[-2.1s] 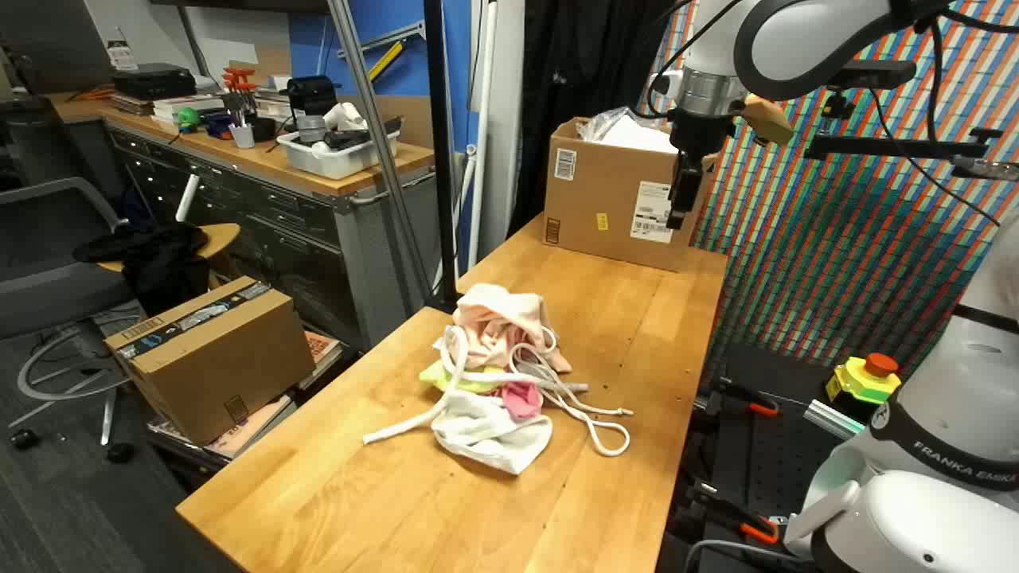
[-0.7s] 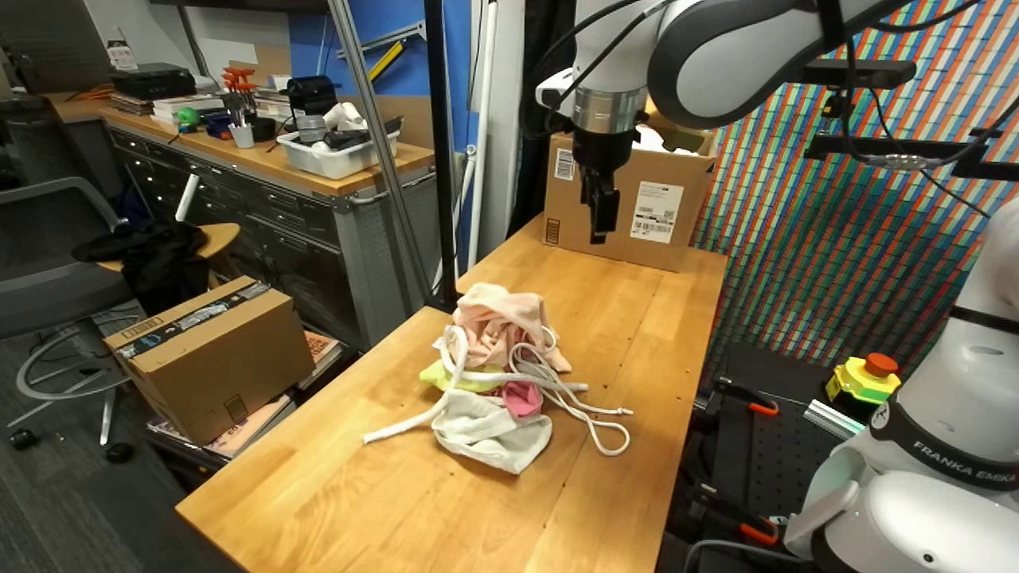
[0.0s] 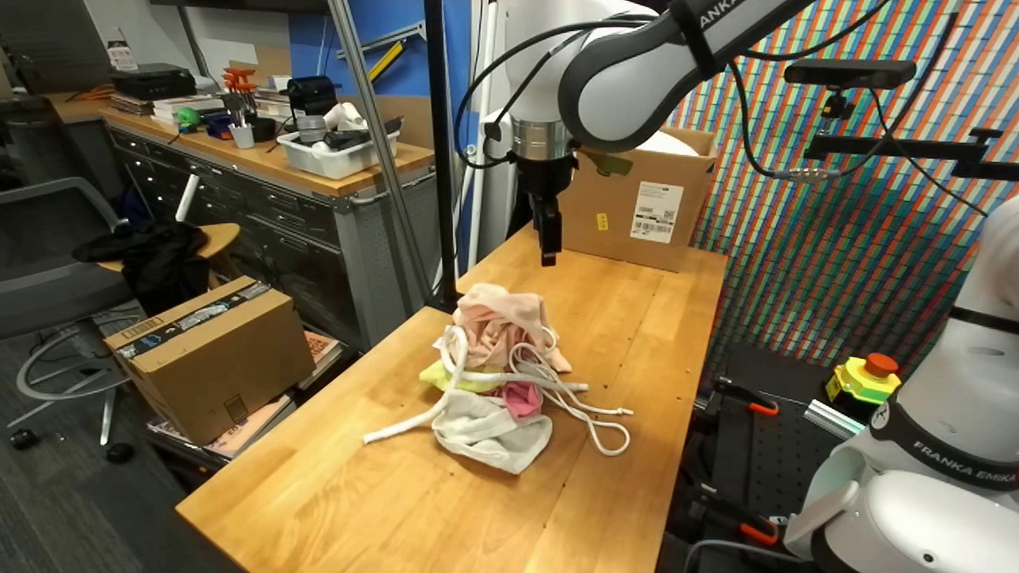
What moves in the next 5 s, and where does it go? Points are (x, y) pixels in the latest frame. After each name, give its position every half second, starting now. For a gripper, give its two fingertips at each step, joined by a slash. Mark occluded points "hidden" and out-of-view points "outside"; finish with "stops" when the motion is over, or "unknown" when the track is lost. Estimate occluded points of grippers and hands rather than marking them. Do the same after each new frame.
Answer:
peach cloth: (506, 328) (506, 328) (506, 328) (506, 328) (506, 329) (506, 329) (507, 315) (518, 266) (548, 180) (557, 164) (556, 188)
gripper: (539, 228)/(548, 262) (518, 259)/(523, 291) (508, 283)/(513, 315) (505, 299)/(510, 332) (503, 312)/(506, 328) (509, 314)/(509, 317) (506, 292)/(506, 295) (512, 194)/(512, 197) (553, 109)/(551, 111) (572, 89)/(570, 91) (568, 117)/(566, 119)

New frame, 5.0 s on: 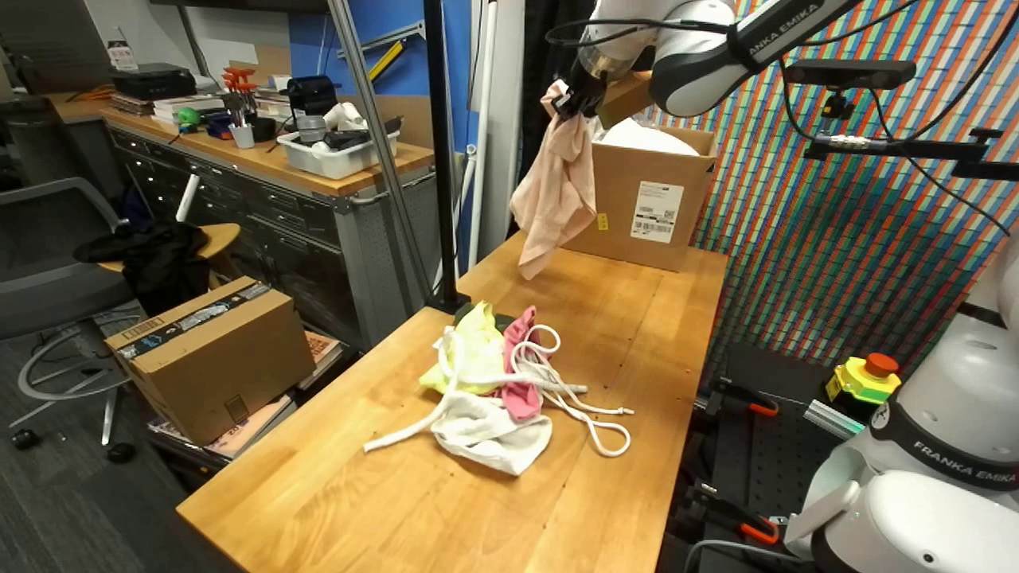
peach cloth: (556, 188) (556, 207) (555, 229) (553, 250) stops
gripper: (568, 117)/(566, 119) (569, 125)/(566, 126) (575, 133)/(560, 140) (568, 149)/(538, 172) (546, 219)/(524, 252) (550, 274)/(536, 312) (542, 282)/(531, 320) (535, 294)/(525, 332) (536, 301)/(528, 337) (531, 309)/(523, 343) (526, 321)/(523, 335)

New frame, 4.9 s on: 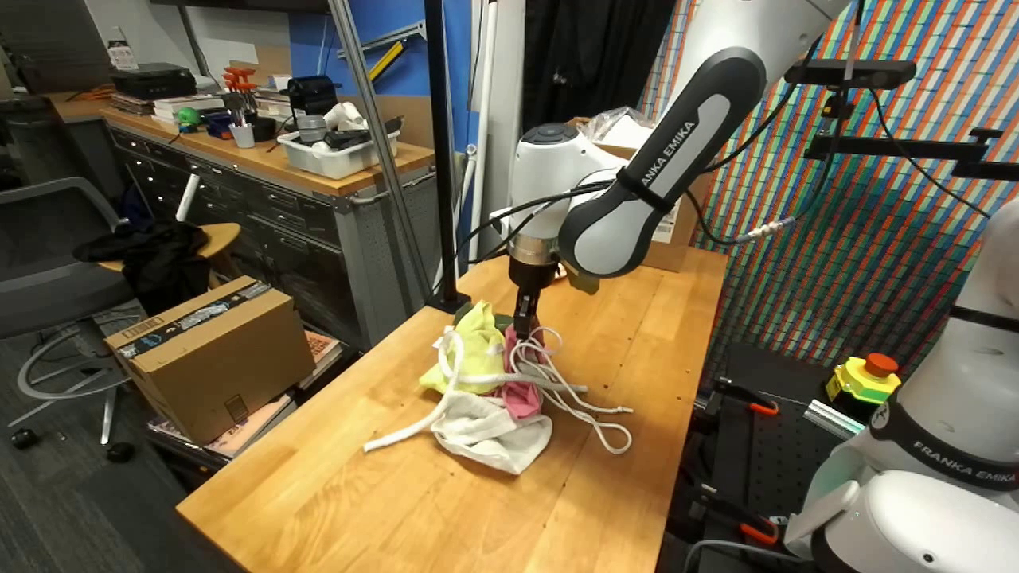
pink cloth: (522, 371) (522, 365) (521, 339) (531, 301) (549, 257) (580, 224) (612, 217) (629, 234) (638, 261) (656, 265) (675, 264)
thin white rope: (570, 392) (570, 392) (577, 388) (583, 389) (590, 393) stops
gripper: (526, 320)/(522, 337) (525, 318)/(525, 320) (518, 282)/(518, 284) (531, 205)/(530, 206) (562, 136)/(561, 138) (601, 110)/(599, 111) (635, 108)/(634, 109) (650, 122)/(648, 123) (666, 156)/(665, 158) (697, 160)/(696, 162) (713, 157)/(712, 159)

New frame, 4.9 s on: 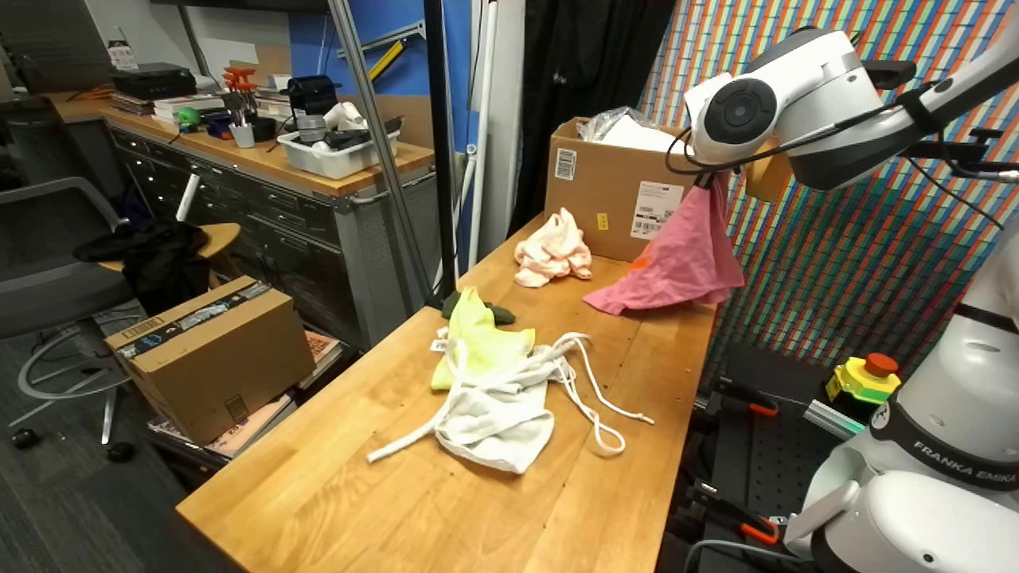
pink cloth: (677, 261) (671, 273) (672, 291) (662, 296) (662, 296) (662, 296) (662, 296) (662, 296) hidden hidden hidden
gripper: (713, 156)/(712, 158) (704, 162)/(702, 165) (697, 161)/(687, 186) (685, 159)/(667, 203) (630, 205)/(619, 249) (594, 265)/(597, 313) (573, 330)/(588, 384) (563, 378)/(590, 436) (557, 403)/(587, 460) (513, 402)/(537, 462) (499, 412)/(514, 471)

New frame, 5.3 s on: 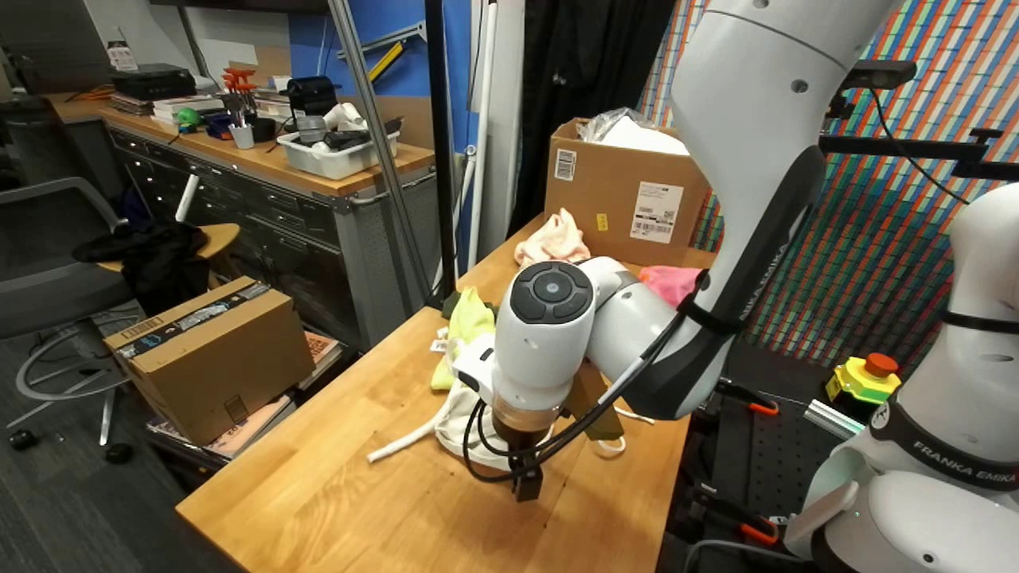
white cloth: (497, 417) (497, 417) (497, 417) (498, 420) (502, 425) (516, 448) (535, 472) (547, 489) (546, 500) (542, 505) (535, 504)
gripper: (505, 429)/(518, 487) (503, 428)/(510, 485) (500, 421)/(504, 468) (506, 436)/(507, 452) (517, 464)/(518, 466) (539, 494)/(540, 496) (577, 540)/(578, 542) outside outside outside outside

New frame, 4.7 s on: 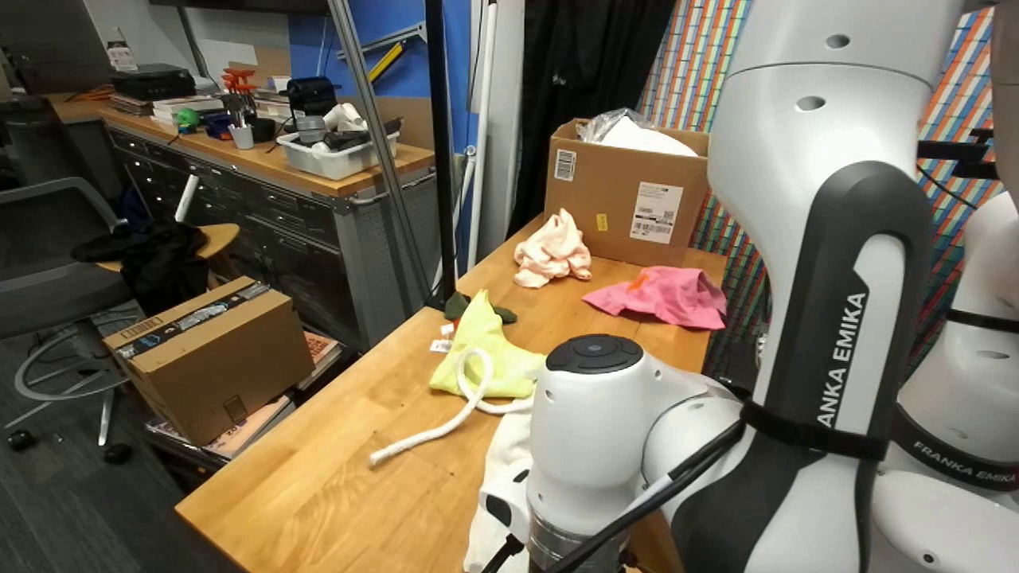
gripper: outside outside (513, 560)/outside (492, 424)/(495, 485) (490, 369)/(484, 420) (502, 342)/(491, 385) (519, 340)/(502, 377) (521, 351)/(503, 385) (534, 357)/(521, 390) stops

